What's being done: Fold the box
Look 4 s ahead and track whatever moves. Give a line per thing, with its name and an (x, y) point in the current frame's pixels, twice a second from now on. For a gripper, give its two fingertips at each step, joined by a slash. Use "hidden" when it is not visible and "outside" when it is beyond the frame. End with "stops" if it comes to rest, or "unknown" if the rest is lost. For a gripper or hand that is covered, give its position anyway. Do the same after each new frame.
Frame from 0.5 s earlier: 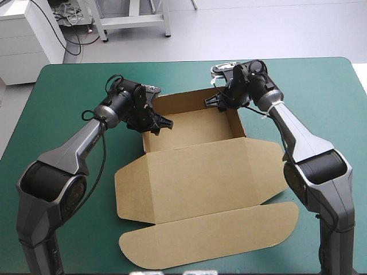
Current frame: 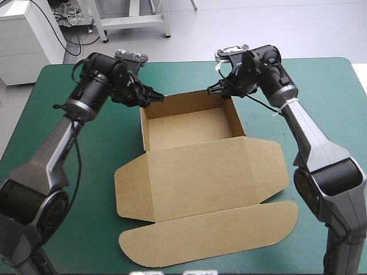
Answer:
brown cardboard box with open lid: (203, 180) (204, 180) (205, 179) (235, 170) (326, 157) stops
left gripper: (127, 104)/(146, 107) (107, 147)/(120, 150) (88, 190)/(95, 193) (76, 213)/(80, 215) (76, 213)/(80, 215) (76, 213)/(80, 215) (76, 213)/(80, 215) (76, 211)/(81, 214) (76, 209)/(81, 212)
right gripper: (224, 99)/(241, 96) (227, 105)/(239, 103) (230, 112)/(237, 110) (244, 109)/(248, 108) outside outside outside (302, 104)/(323, 100) (299, 162)/(316, 158)

